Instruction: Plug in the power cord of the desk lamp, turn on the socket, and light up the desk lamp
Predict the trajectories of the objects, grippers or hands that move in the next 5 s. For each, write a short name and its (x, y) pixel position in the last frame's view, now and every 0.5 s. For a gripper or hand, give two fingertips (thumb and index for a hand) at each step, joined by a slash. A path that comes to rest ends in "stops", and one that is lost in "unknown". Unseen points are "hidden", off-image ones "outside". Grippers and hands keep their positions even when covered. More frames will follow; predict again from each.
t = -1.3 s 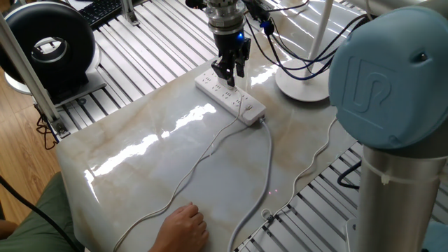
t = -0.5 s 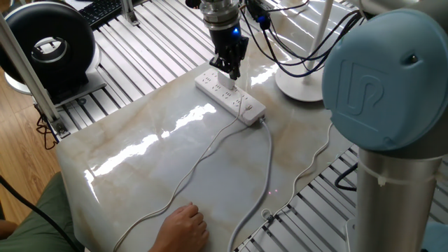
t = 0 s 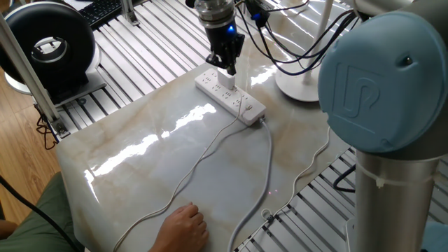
thin white lamp power cord: (195, 165) (195, 165) (195, 165) (195, 165) (194, 157) (184, 134) (182, 128) stops
human hand: (178, 210)/(191, 203) (178, 210)/(191, 203) (178, 210)/(191, 203) (178, 210)/(191, 203) (158, 197)/(171, 191) (125, 169)/(136, 163) (121, 161)/(133, 156) (119, 162)/(130, 155) (116, 162)/(127, 155) stops
gripper: (232, 74)/(232, 74) (227, 71)/(228, 71) (226, 71)/(227, 71) (225, 72)/(226, 71) (228, 72)/(228, 71) (229, 72)/(230, 72) (223, 81)/(224, 80) (237, 89)/(238, 89) (246, 94)/(246, 94) (247, 99)/(247, 98) (248, 101)/(248, 101)

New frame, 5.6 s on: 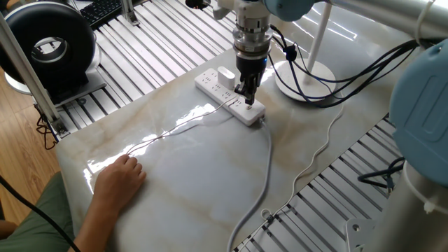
gripper: (249, 103)/(250, 103) (248, 105)/(249, 105) (248, 106)/(248, 106) (247, 106)/(248, 106) (248, 105)/(248, 105) (248, 96)/(248, 96) (254, 76)/(254, 76) (265, 58)/(265, 58) (276, 55)/(276, 55) (287, 62)/(287, 62) (291, 70)/(291, 70)

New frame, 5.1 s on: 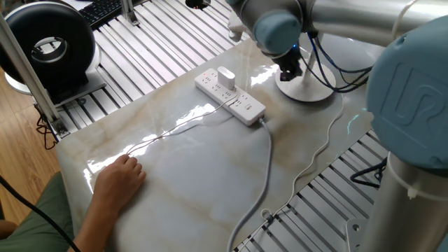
gripper: (298, 75)/(298, 75) (303, 73)/(303, 72) (289, 63)/(290, 63) (289, 62)/(289, 62) (293, 62)/(293, 61) (292, 62)/(292, 62) (293, 63)/(293, 63) (292, 65)/(292, 64) (293, 66)/(293, 66) (292, 70)/(293, 70) (292, 72)/(292, 72)

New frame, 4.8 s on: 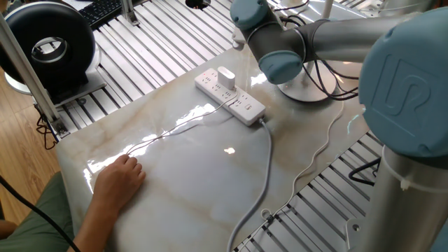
gripper: (292, 71)/(292, 71) (292, 73)/(292, 73) (291, 76)/(291, 76) (291, 82)/(291, 81) (289, 87)/(290, 87) (288, 92)/(288, 92) (289, 87)/(289, 87) (290, 81)/(291, 80) (291, 77)/(291, 77) (291, 78)/(291, 78) (292, 83)/(292, 83)

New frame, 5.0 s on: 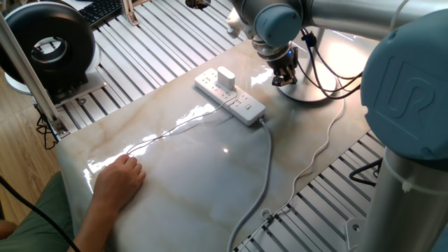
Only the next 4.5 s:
gripper: (291, 84)/(291, 83) (290, 87)/(290, 87) (290, 88)/(290, 88) (291, 88)/(291, 88) (286, 95)/(286, 95) (277, 98)/(277, 97) (257, 90)/(257, 90) (255, 92)/(255, 92) (236, 98)/(237, 98) (222, 95)/(223, 94)

